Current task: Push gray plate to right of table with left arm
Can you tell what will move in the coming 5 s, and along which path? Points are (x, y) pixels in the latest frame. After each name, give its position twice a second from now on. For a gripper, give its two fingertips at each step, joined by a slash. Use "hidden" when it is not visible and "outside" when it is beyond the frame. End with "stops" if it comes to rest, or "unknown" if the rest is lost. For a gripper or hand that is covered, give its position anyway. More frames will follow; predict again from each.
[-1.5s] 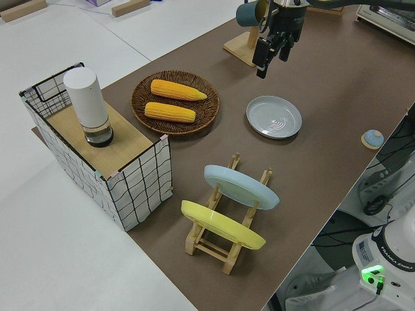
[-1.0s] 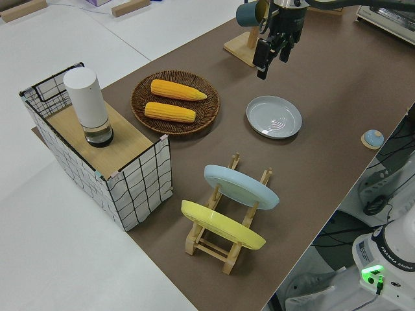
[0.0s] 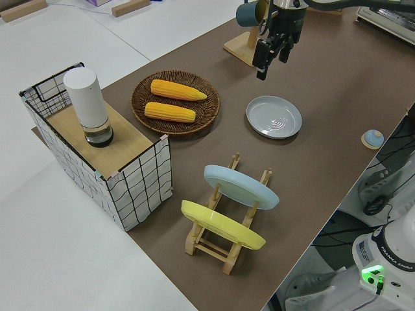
gray plate: (274, 117) (274, 117) (274, 117) (274, 117) (274, 117) (274, 117) (274, 117) (274, 117) (275, 117) (276, 117) (284, 110)
black robot gripper: (261, 79)/(283, 62) (259, 86)/(280, 68) (258, 93)/(278, 75) (258, 104)/(277, 87) (258, 116)/(276, 98) (258, 127)/(275, 109) (259, 137)/(275, 119) (260, 144)/(276, 125) (262, 142)/(275, 126) (264, 136)/(269, 131) (275, 129)/(278, 125)

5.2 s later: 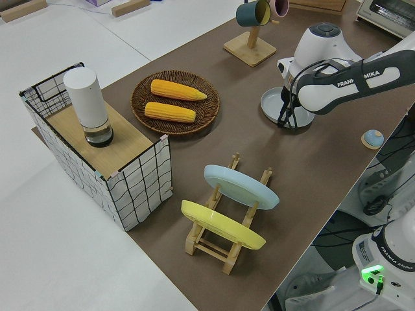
gray plate: (288, 108) (300, 97) (312, 87) (321, 78) (329, 70) (337, 61) (341, 59) (344, 56) (343, 55) stops
black robot gripper: (279, 126)/(282, 122) (294, 115)/(297, 112) (309, 105)/(311, 102) (319, 95)/(321, 92) (329, 86)/(331, 83) (339, 77)/(341, 74) (342, 74)/(344, 71) (344, 73)/(346, 68) (343, 76)/(345, 66) (328, 65)/(329, 55) (310, 51)/(312, 42)

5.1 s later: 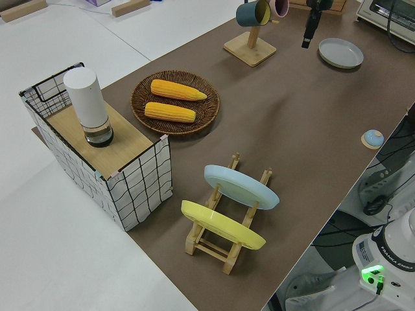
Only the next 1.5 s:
black robot gripper: (305, 47)/(307, 38) (275, 45)/(286, 33) (258, 46)/(276, 30) (261, 50)/(282, 34)

